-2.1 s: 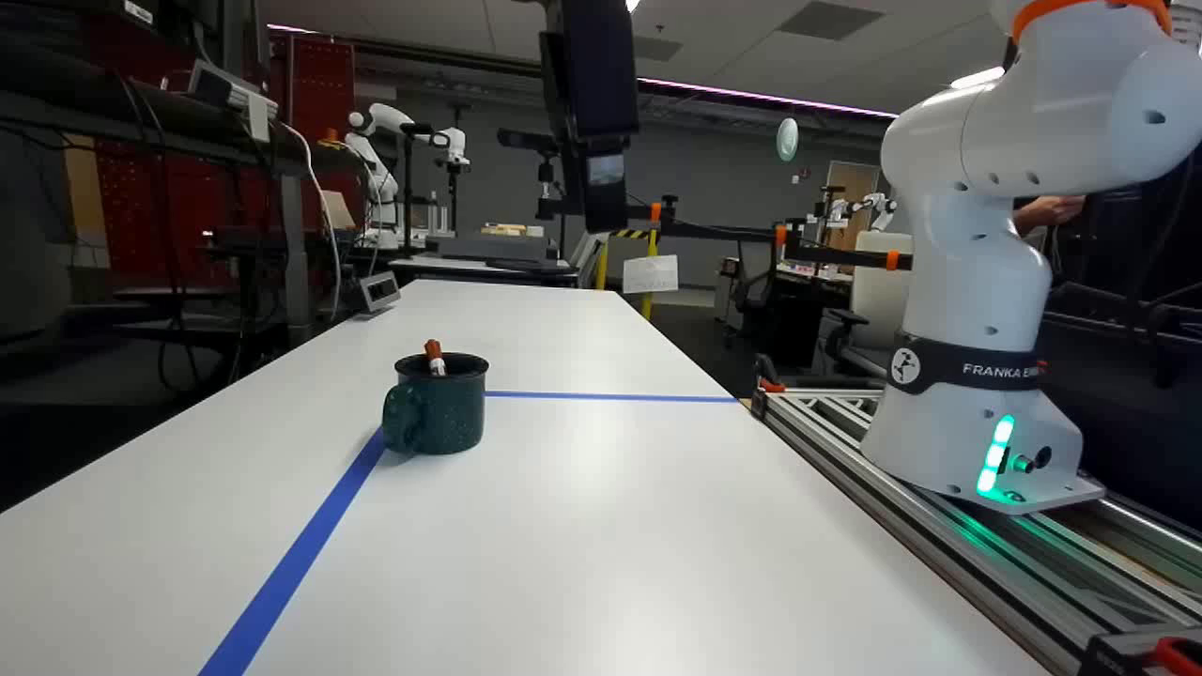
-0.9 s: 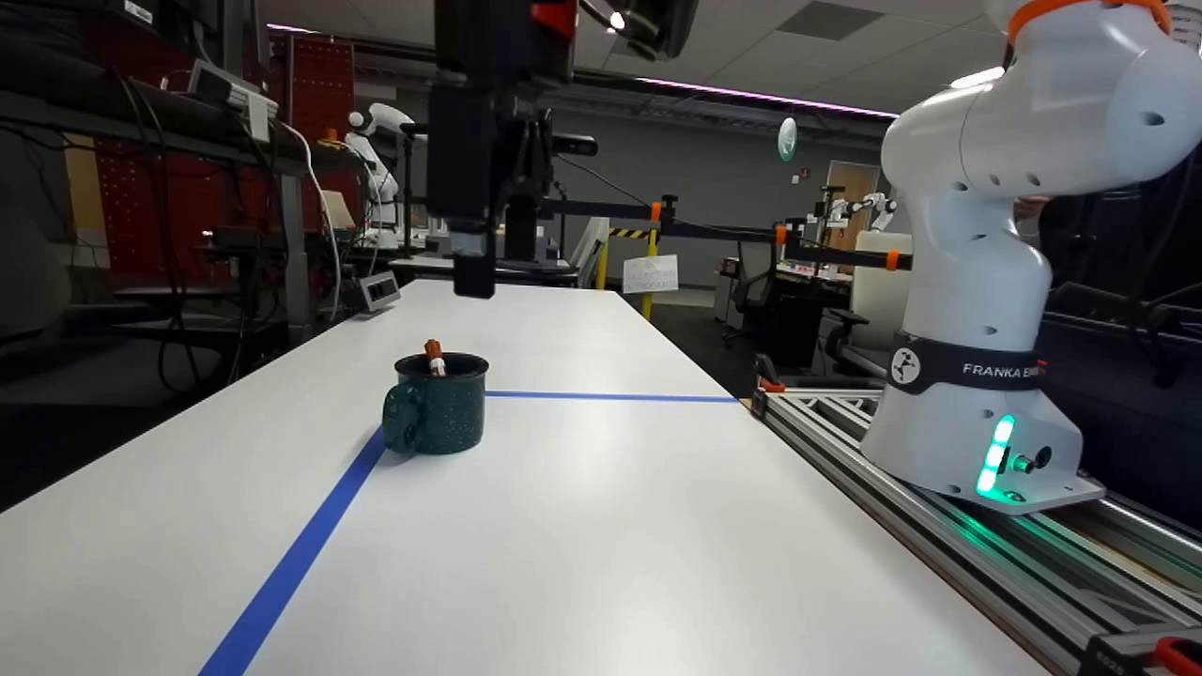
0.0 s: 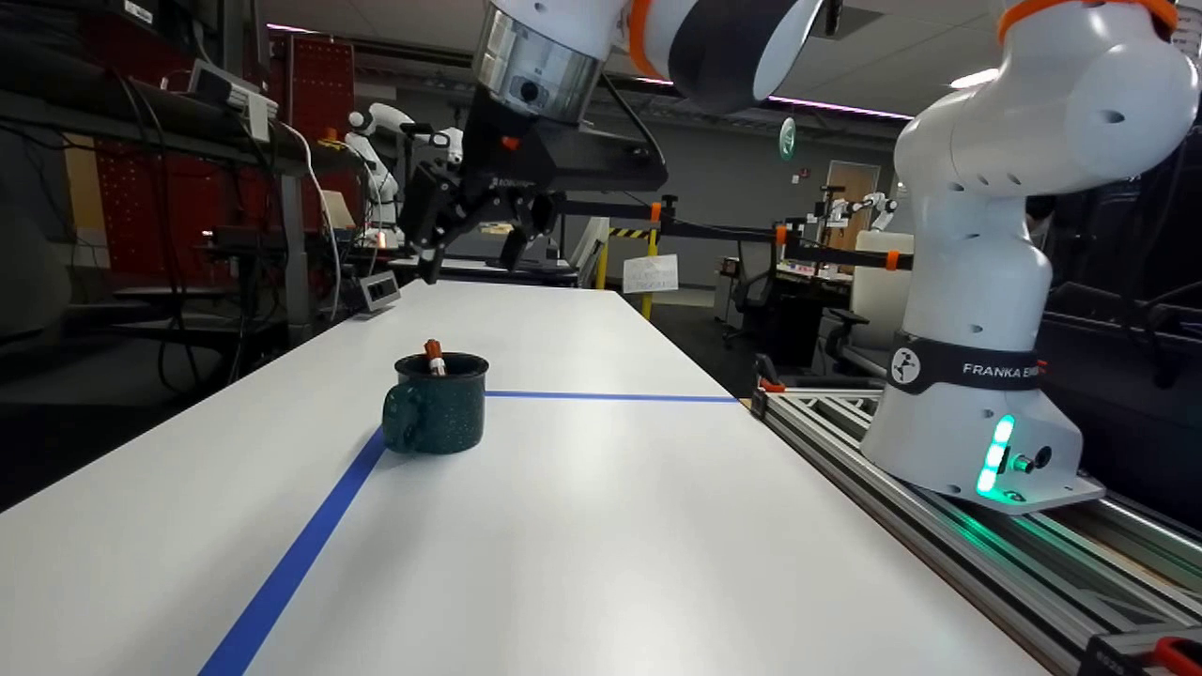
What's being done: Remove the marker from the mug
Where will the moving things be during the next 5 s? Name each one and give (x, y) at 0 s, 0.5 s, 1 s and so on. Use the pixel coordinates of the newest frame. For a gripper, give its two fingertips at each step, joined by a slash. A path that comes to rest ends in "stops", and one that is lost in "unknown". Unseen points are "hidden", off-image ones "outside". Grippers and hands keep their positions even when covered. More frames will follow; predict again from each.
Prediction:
gripper: (502, 267)/(428, 279) (519, 270)/(443, 263) (522, 306)/(447, 293) (502, 318)/(427, 306) (505, 325)/(438, 324) (492, 319)/(427, 320) (479, 325)/(411, 329) (473, 336)/(406, 342) (461, 343)/(406, 350) (449, 346)/(405, 353) (439, 347)/(401, 353)

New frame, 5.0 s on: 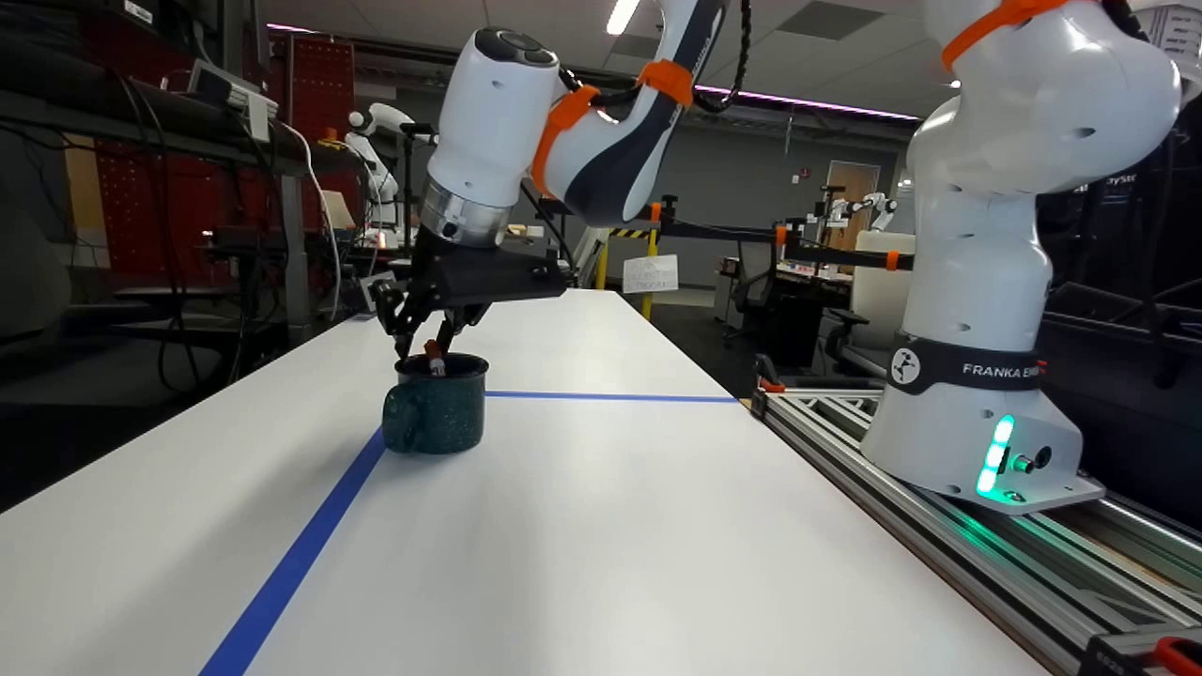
red-capped Expo marker: (441, 389) (437, 388) (429, 374) (408, 332) (391, 325) (402, 380) (439, 461) (467, 494) (493, 494) (520, 485) (545, 468)
gripper: (439, 347)/(401, 353) (424, 351)/(410, 353) (416, 338)/(401, 341) (399, 286)/(384, 287) (370, 257)/(352, 257) (375, 333)/(355, 336) (409, 414)/(391, 420) (434, 452)/(418, 460) (449, 463)/(428, 475) (453, 434)/(385, 468) (415, 372)/(339, 414)

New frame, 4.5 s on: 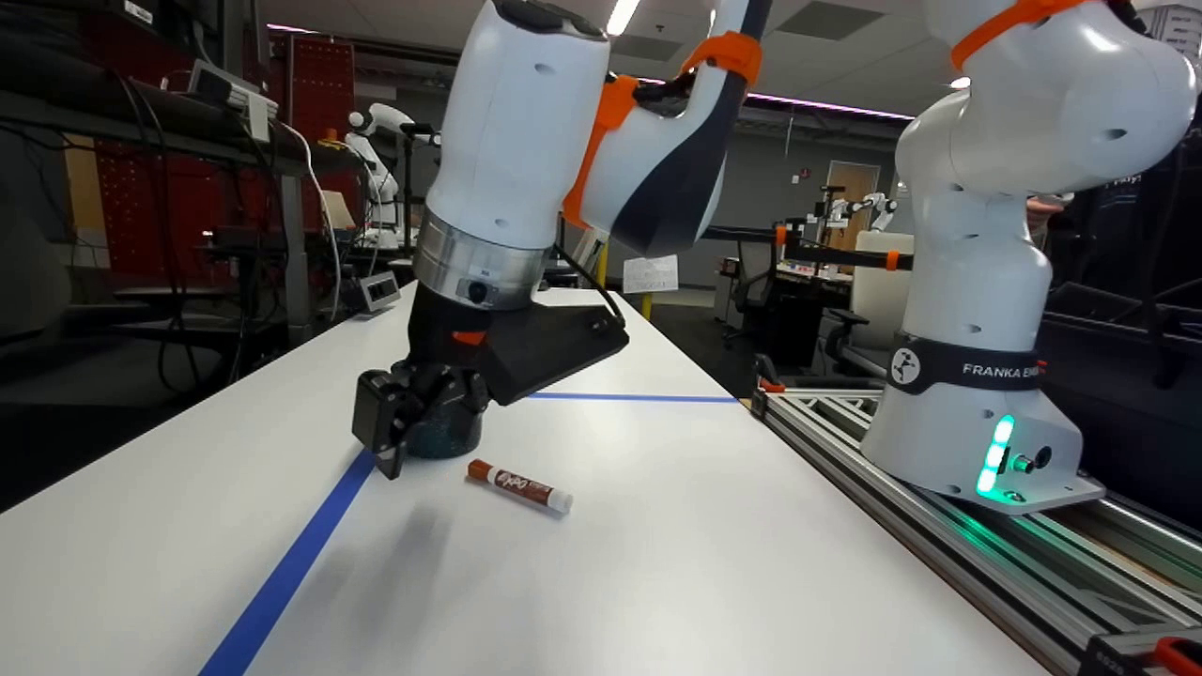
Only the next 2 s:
red-capped Expo marker: (518, 486) (544, 469) (569, 453) (589, 440) (595, 436)
gripper: (454, 438)/(390, 470) (416, 375)/(338, 417) (424, 341)/(382, 389) (454, 219)/(415, 258) (464, 219)/(427, 258)

